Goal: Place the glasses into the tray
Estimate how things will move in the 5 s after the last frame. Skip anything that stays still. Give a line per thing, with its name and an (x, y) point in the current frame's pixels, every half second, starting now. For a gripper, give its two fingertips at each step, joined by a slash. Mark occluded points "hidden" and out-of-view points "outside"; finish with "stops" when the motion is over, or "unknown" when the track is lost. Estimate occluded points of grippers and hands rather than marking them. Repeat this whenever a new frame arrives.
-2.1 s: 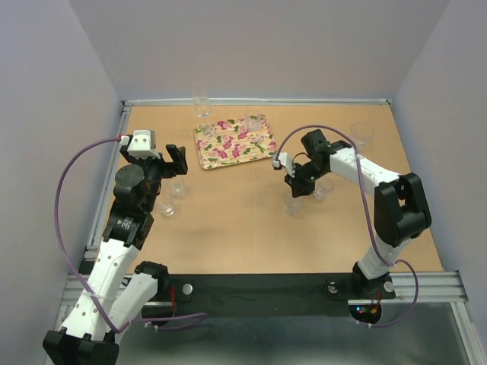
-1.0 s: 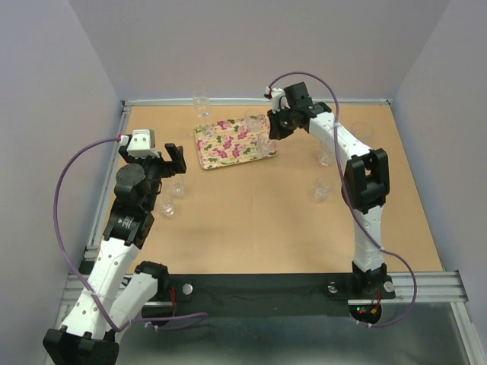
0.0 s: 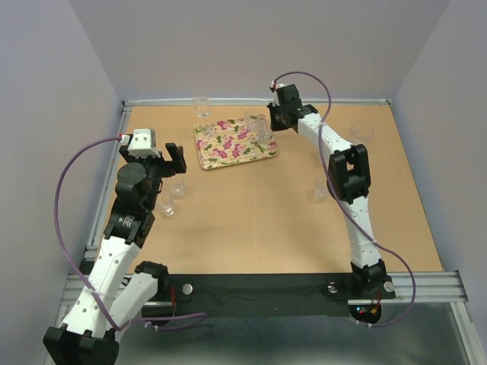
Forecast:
robot's left gripper: (151, 147)/(180, 146) (151, 147)/(180, 146) (153, 148)/(182, 148) (158, 150)/(186, 149) (171, 161)/(195, 157) (178, 179)/(199, 171) (179, 193)/(198, 182) (174, 178)/(194, 170) (175, 175)/(192, 170) (179, 180)/(188, 177) (183, 179)/(183, 178)
robot's right gripper: (272, 127)/(274, 127) (265, 127)/(282, 122) (278, 149)/(292, 130) (300, 172)/(311, 153) (299, 181)/(307, 162) stops

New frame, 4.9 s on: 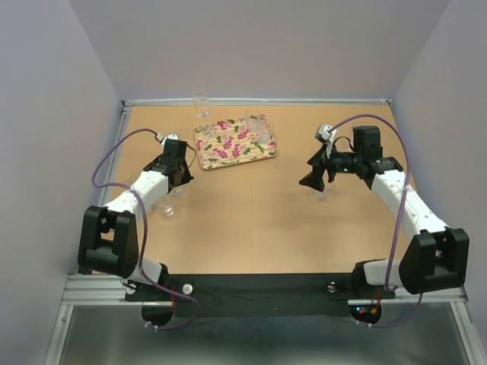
small clear glass: (177, 187) (177, 187) (180, 180) hidden hidden (202, 152) hidden hidden hidden (205, 144) (205, 144)
robot's left gripper: (183, 179)/(184, 178) (182, 178)/(183, 178) (183, 170)/(184, 170) (193, 161)/(194, 161) (199, 147)/(200, 147) (208, 140)/(209, 140) (212, 140)/(213, 140) (211, 140)/(212, 140) (207, 137)/(217, 138) (195, 124)/(213, 125) (168, 144)/(194, 146)
robot's right gripper: (299, 181)/(307, 163) (299, 181)/(307, 163) (299, 181)/(307, 163) (299, 181)/(307, 163) (299, 181)/(307, 163) (299, 181)/(307, 163) (299, 181)/(307, 163) (299, 183)/(307, 165) (299, 183)/(307, 165) (304, 180)/(314, 161) (314, 175)/(328, 158)

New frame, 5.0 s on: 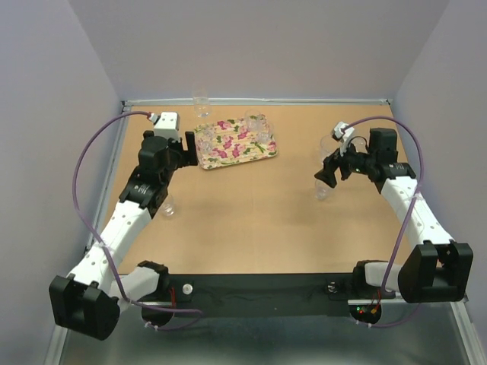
large clear tumbler: (329, 150) (329, 150) (329, 150) (329, 150) (329, 153) (327, 154) (305, 140) (278, 119) (256, 114) (242, 123) (236, 124)
robot's left gripper: (169, 144)/(195, 145) (159, 149)/(188, 150) (157, 148)/(186, 149) (158, 148)/(187, 149) (158, 147)/(187, 148) (157, 148)/(186, 148) (156, 149)/(185, 149) (155, 149)/(184, 149) (153, 150)/(182, 149) stops
robot's right gripper: (314, 175)/(328, 158) (319, 165)/(337, 153) (330, 153)/(348, 148) (336, 148)/(346, 147) (340, 150)/(343, 151) (337, 149)/(338, 149) (314, 131)/(315, 131) (287, 108)/(288, 107) (262, 104)/(263, 103) (248, 113)/(248, 112) (241, 114)/(241, 113)

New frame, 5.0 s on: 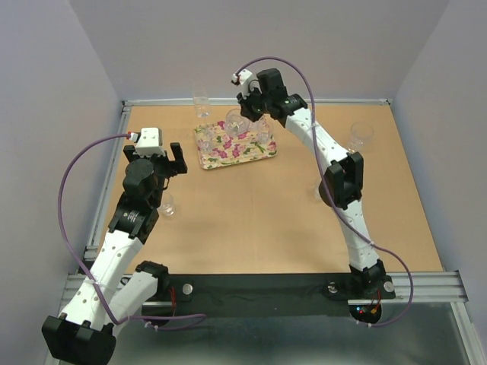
large clear tumbler: (236, 124) (233, 127) (230, 127) stops
robot's left gripper: (150, 150)/(179, 148) (150, 150)/(179, 148) (151, 150)/(180, 149) (151, 150)/(180, 149) (151, 150)/(180, 149) (149, 151)/(178, 149) (148, 150)/(177, 149) (158, 151)/(186, 149) (168, 168)/(192, 160) (167, 190)/(189, 178) (166, 200)/(186, 188)
robot's right gripper: (241, 114)/(242, 113) (240, 120)/(240, 119) (237, 119)/(238, 118) (233, 119)/(235, 117) (231, 114)/(236, 111) (236, 107)/(242, 101) (266, 141)/(276, 127) (290, 166)/(300, 151) stops

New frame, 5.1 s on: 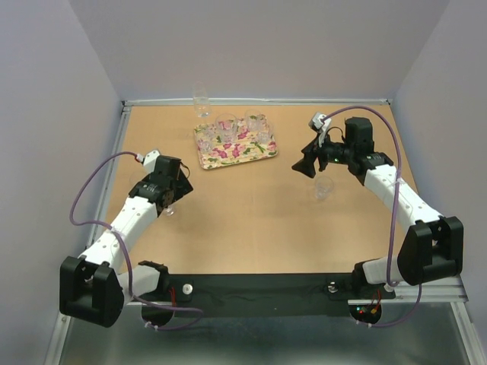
small clear glass: (167, 205) (167, 205) (168, 205) (174, 196) (190, 177) (208, 157) stops
robot's left gripper: (166, 199)/(185, 188) (166, 197)/(181, 189) (172, 196)/(176, 194) (175, 194)/(175, 194) (195, 163)/(196, 163) (213, 149)/(213, 149) (215, 151)/(216, 151) (210, 152)/(220, 153) (201, 141)/(221, 142) (170, 142)/(194, 140) (149, 154)/(173, 146)

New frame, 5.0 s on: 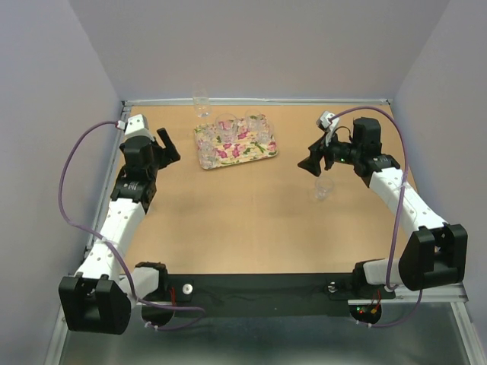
clear glass: hidden hidden (142, 183) (147, 180) (157, 175) (179, 166) (202, 159) hidden hidden hidden hidden
robot's left gripper: (149, 154)/(173, 146) (137, 164)/(157, 150) (144, 177)/(157, 165) (149, 174)/(149, 174) (159, 169)/(159, 169) (178, 161)/(178, 161) (206, 158)/(206, 158) (224, 148)/(224, 148) (239, 147)/(239, 147) (248, 141)/(248, 141) (243, 144)/(243, 144)

